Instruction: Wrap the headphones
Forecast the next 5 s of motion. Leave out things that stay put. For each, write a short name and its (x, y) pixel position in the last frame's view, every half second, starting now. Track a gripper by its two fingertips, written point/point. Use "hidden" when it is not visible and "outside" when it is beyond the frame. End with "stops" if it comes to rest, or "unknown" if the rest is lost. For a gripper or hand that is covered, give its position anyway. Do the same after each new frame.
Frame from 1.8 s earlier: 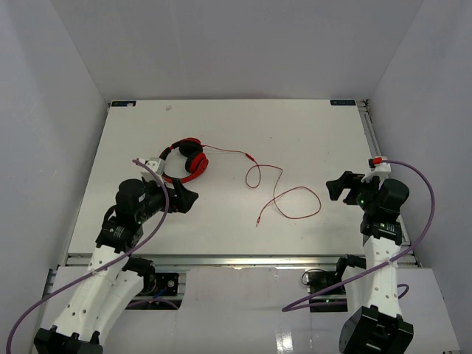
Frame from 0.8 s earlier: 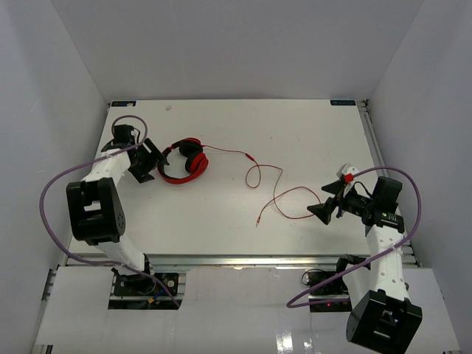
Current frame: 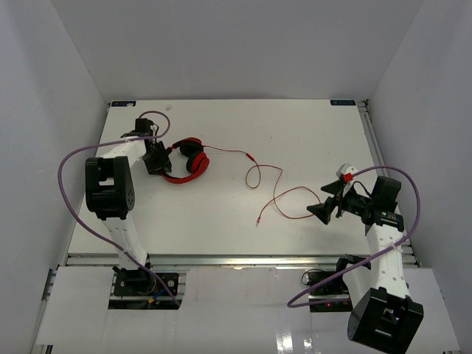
red and black headphones: (187, 160) (189, 160) (202, 162) (209, 166) (211, 159) (211, 145) (211, 132) (210, 130) (211, 128) (207, 108) (199, 91)
thin red headphone cable: (273, 184) (274, 185) (276, 188) (275, 195) (275, 197) (274, 197) (273, 196) (269, 196) (269, 195) (267, 187) (263, 179)
robot's left gripper: (162, 174)/(170, 170) (165, 173)/(165, 172) (174, 172)/(175, 171) (186, 182)/(187, 182) (187, 172)/(187, 172) (188, 148)/(188, 147) (186, 144)/(187, 144) (184, 145)/(185, 144) (186, 142)/(186, 142) (190, 126)/(191, 125) (182, 114)/(183, 113)
robot's right gripper: (307, 206)/(320, 188) (307, 206)/(321, 189) (304, 217)/(313, 192) (283, 198)/(289, 172) (260, 184)/(267, 162) (247, 189)/(247, 166) (258, 157)/(271, 137) (269, 188)/(270, 161) (249, 186)/(252, 161) (241, 175)/(245, 156) (239, 173)/(239, 171)

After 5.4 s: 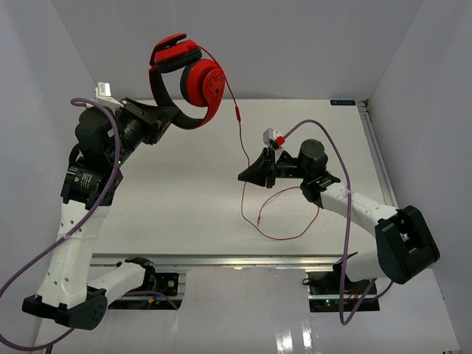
red and black headphones: (188, 80) (193, 88) (203, 118) (213, 135) (221, 156) (230, 185) (240, 197) (244, 199) (239, 191) (234, 190) (230, 193)
thin red headphone cable: (258, 173) (258, 170) (266, 177) (270, 181) (272, 187) (273, 193) (276, 196) (277, 198) (276, 198) stops
robot's left gripper: (176, 109)/(177, 108) (172, 115)/(173, 115) (176, 137)/(176, 136) (191, 147)/(192, 147) (204, 163)/(204, 163) (213, 187)/(214, 187) (224, 200)/(225, 201) (220, 185)/(221, 186) (210, 171)/(211, 172) (203, 164)/(204, 165) (195, 175)/(195, 175)
robot's right gripper: (237, 177)/(237, 176) (254, 169)/(254, 168) (282, 151)/(283, 150) (278, 154)/(278, 153) (277, 161)/(277, 160) (276, 157)/(276, 156) (276, 164)/(276, 164) (275, 171)/(275, 170) (269, 180)/(269, 180) (260, 189)/(260, 188) (253, 188)/(253, 188)

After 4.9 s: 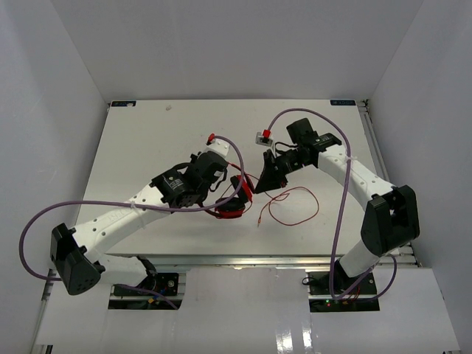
red and black headphones: (229, 193) (231, 192) (236, 191) (241, 187) (247, 171) (246, 150) (243, 133) (242, 118) (243, 112) (245, 107) (241, 103)
thin red headphone cable: (273, 198) (274, 197) (274, 195) (273, 192) (270, 187) (267, 177) (266, 171) (261, 166) (253, 151) (260, 147) (259, 147)
robot's left gripper: (195, 173)/(196, 173) (197, 176)/(198, 177) (203, 176)/(204, 176) (208, 175)/(209, 175) (217, 163)/(218, 163) (208, 155)/(209, 155) (215, 143)/(215, 143) (212, 139)/(213, 138) (218, 134)/(218, 133) (222, 129)/(223, 129) (216, 121)/(217, 121)
robot's right gripper: (254, 191)/(254, 191) (250, 182)/(250, 181) (249, 179)/(248, 177) (247, 172)/(246, 170) (252, 176)/(250, 173) (255, 185)/(253, 181) (255, 186)/(254, 182) (257, 190)/(256, 186) (257, 193)/(257, 192) (257, 201)/(257, 200) (262, 195)/(263, 195)

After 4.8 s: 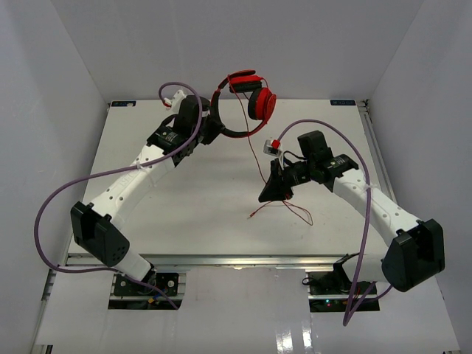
red and black headphones: (246, 103) (235, 103) (230, 112) (223, 115) (235, 119) (246, 126) (247, 123) (249, 112) (251, 104) (254, 99) (246, 100)
thin red headphone cable: (263, 150) (254, 145) (253, 148) (250, 148) (252, 147) (251, 169) (235, 169) (225, 157) (227, 149) (226, 144) (228, 142)
robot's left gripper: (221, 126)/(222, 126) (208, 121)/(208, 120) (199, 131)/(200, 130) (191, 130)/(192, 130) (203, 135)/(204, 134) (218, 140)/(219, 140) (214, 144)/(215, 143) (218, 126)/(219, 126) (221, 120)/(222, 120) (225, 116)/(225, 116) (225, 115)/(225, 114)
robot's right gripper: (258, 199)/(258, 198) (267, 192)/(267, 191) (270, 177)/(270, 176) (274, 170)/(274, 169) (275, 155)/(275, 155) (266, 153)/(268, 149) (264, 176)/(267, 156) (251, 209)/(251, 185) (226, 197)/(228, 174) (210, 184)/(215, 164) (211, 178)/(211, 178)

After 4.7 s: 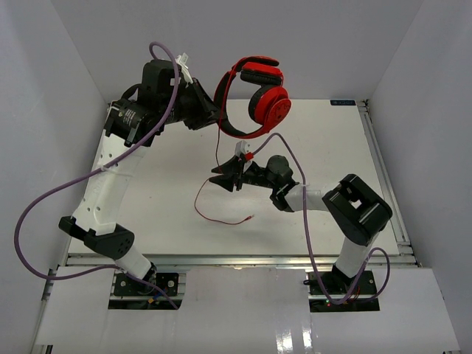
red and black headphones: (254, 97) (241, 103) (228, 109) (222, 108) (229, 118) (248, 160) (254, 183) (252, 190) (243, 184) (233, 173) (230, 161)
thin red headphone cable: (226, 142) (229, 142) (232, 143) (236, 144) (240, 146) (244, 171) (252, 186) (254, 192) (254, 188) (254, 182) (249, 173)
robot's left gripper: (225, 116)/(226, 116) (218, 114)/(219, 114) (192, 118)/(193, 118) (185, 114)/(186, 114) (192, 121)/(193, 121) (218, 158)/(219, 158) (229, 178)/(230, 179) (223, 173)/(224, 173) (215, 157)/(216, 158) (201, 145)/(202, 146) (200, 138)/(200, 139)
robot's right gripper: (209, 178)/(211, 170) (228, 175)/(228, 175) (250, 187)/(250, 186) (257, 197)/(257, 196) (261, 183)/(261, 183) (254, 153)/(254, 153) (258, 148)/(259, 148) (262, 150)/(262, 150) (261, 157)/(261, 157) (256, 163)/(256, 163) (249, 171)/(248, 171)

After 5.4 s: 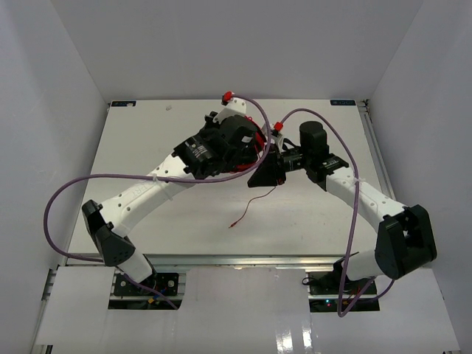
red and black headphones: (237, 145) (244, 126) (233, 107) (240, 109) (244, 136) (248, 182) (249, 194) (246, 201) (246, 191) stops
thin red headphone cable: (249, 161) (254, 142) (241, 129) (245, 129) (249, 148) (251, 181) (249, 190) (247, 198) (247, 187) stops
robot's left gripper: (202, 131)/(203, 132) (204, 129)/(205, 129) (193, 120)/(194, 119) (206, 119)/(207, 118) (217, 148)/(218, 148) (219, 177)/(220, 178) (223, 183)/(224, 184) (222, 190)/(223, 190) (222, 180)/(223, 180) (218, 177)/(229, 182) (214, 160)/(235, 169)
robot's right gripper: (247, 184)/(247, 183) (250, 188)/(249, 186) (252, 197)/(252, 196) (252, 197)/(252, 197) (261, 179)/(261, 178) (266, 175)/(266, 174) (264, 177)/(264, 176) (265, 176)/(265, 176) (263, 172)/(264, 170) (267, 166)/(270, 160) (282, 156)/(297, 138)

